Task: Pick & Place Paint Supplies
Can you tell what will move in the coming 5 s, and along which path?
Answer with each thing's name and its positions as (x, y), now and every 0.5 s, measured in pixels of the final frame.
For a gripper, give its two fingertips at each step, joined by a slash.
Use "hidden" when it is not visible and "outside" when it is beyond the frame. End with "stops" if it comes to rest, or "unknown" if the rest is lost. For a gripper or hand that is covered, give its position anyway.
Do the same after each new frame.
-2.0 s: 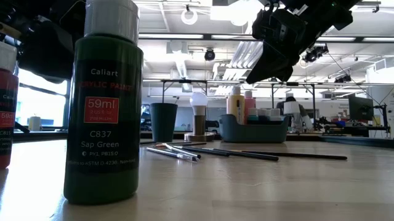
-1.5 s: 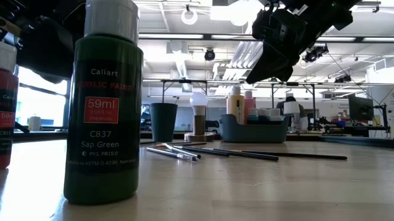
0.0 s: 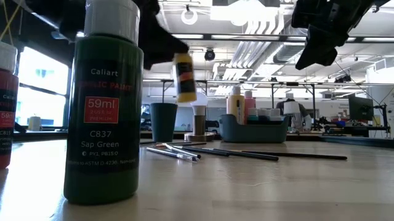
small yellow paint bottle: (184, 72) (229, 88) (259, 106) (267, 117) (267, 123) stops
robot's left gripper: (190, 39)/(190, 32) (235, 52)/(238, 47) (263, 81)/(268, 77) (267, 98)/(273, 96) (267, 99)/(272, 96) (267, 97)/(274, 94) (262, 93)/(272, 88) (257, 85)/(266, 78) (236, 53)/(241, 45) (167, 32)/(160, 21) (81, 17)/outside
robot's right gripper: (297, 69)/(297, 69) (298, 69)/(298, 69) (307, 67)/(307, 67) (311, 64)/(311, 65) (311, 65)/(311, 65) (311, 65)/(311, 65) (315, 67)/(315, 67) (313, 68)/(313, 68) (307, 64)/(307, 64) (293, 57)/(293, 57) (273, 54)/(273, 54)

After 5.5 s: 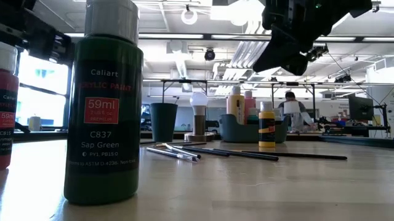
robot's left gripper: (37, 11)/outside (56, 26)/(3, 0) (75, 39)/(46, 11) (89, 19)/outside (89, 21)/outside (89, 20)/outside (98, 4)/outside (111, 15)/outside (101, 81)/(114, 72) (90, 103)/(101, 99) (91, 119)/(103, 117)
robot's right gripper: (254, 70)/(254, 70) (254, 61)/(254, 61) (254, 54)/(254, 54) (238, 34)/(238, 34) (242, 24)/(242, 24) (233, 17)/(233, 17) (234, 18)/(234, 18) (235, 21)/(235, 21) (235, 22)/(235, 22) (236, 25)/(236, 25) (238, 29)/(238, 29)

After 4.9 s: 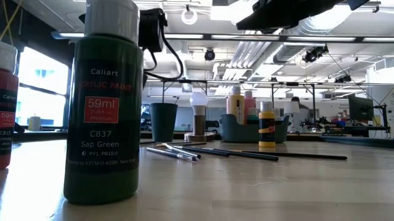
black paintbrush with orange bristles: (132, 144) (132, 144) (132, 144) (132, 144) (133, 145) (134, 145) hidden hidden (143, 44) (148, 46) (156, 48)
robot's left gripper: (92, 117)/(104, 114) (92, 123)/(103, 123) (89, 134)/(100, 136) (94, 135)/(99, 136) (91, 136)/(93, 136) (86, 135)/(86, 135) (85, 107)/(85, 107) (88, 74)/(88, 74) (106, 23)/(106, 23) (112, 19)/(112, 19) (121, 22)/(121, 22)
robot's right gripper: (238, 28)/(238, 28) (239, 30)/(239, 30) (239, 30)/(239, 30) (239, 30)/(239, 30) (239, 30)/(239, 30) (239, 30)/(239, 30) (239, 30)/(239, 30) (232, 23)/(232, 23) (220, 0)/(220, 0) (189, 1)/outside (159, 16)/(163, 3)

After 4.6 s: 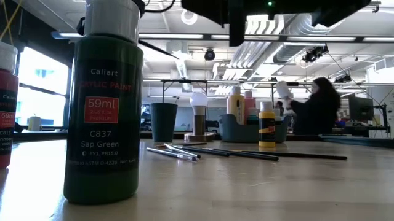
black paintbrush with orange bristles: (150, 46) (158, 49) (161, 48) (162, 48) (162, 50) (162, 51) (162, 50) (162, 49) (164, 43) (169, 33) (175, 24)
robot's left gripper: (113, 20)/(113, 20) (121, 22)/(121, 22) (122, 18)/(122, 18) (121, 17)/(121, 17) (121, 17)/(121, 17) (121, 17)/(121, 17) (121, 17)/(121, 17) (121, 18)/(122, 16) (114, 15)/(119, 3) outside (85, 11)/(89, 0)
robot's right gripper: (181, 3)/outside (156, 25)/(160, 12) (165, 58)/(168, 47) (170, 62)/(172, 55) (170, 60)/(171, 58) (170, 61)/(171, 59) (171, 64)/(171, 62) (171, 63)/(172, 62) (174, 64)/(174, 63) (186, 75)/(186, 75) (196, 45)/(196, 44)

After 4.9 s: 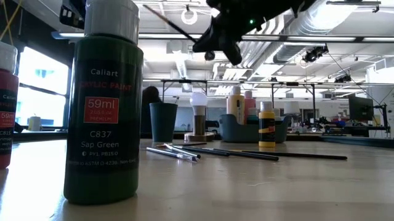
black paintbrush with orange bristles: (174, 26) (180, 17) (186, 9) (170, 5) (161, 11) (158, 15) (158, 24) (159, 30) stops
robot's left gripper: (84, 7)/outside (102, 4)/outside (106, 16)/(105, 14) outside outside outside outside outside outside outside outside
robot's right gripper: (195, 48)/(195, 48) (195, 46)/(195, 46) (180, 15)/(180, 15) (161, 5)/(161, 6) (153, 20)/(153, 20) (151, 23)/(151, 23) (152, 32)/(152, 32) (153, 38)/(153, 39) (154, 42)/(154, 43) stops

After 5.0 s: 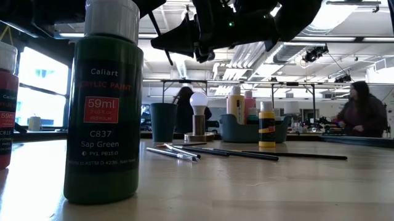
black paintbrush with orange bristles: (159, 33) (159, 34) (155, 39) (151, 47) (153, 62) (156, 77) (161, 95) (160, 107) (159, 110) stops
robot's left gripper: outside outside outside (162, 14)/(162, 14) (159, 39)/(159, 39) (169, 62)/(169, 62) (171, 82)/(172, 82) (170, 84)/(172, 84) (166, 56)/(168, 55) (152, 43)/(154, 40) (135, 20)/(135, 18)
robot's right gripper: (154, 44)/(155, 44) (154, 45)/(155, 45) (157, 38)/(160, 43) (189, 52)/(190, 56) stops

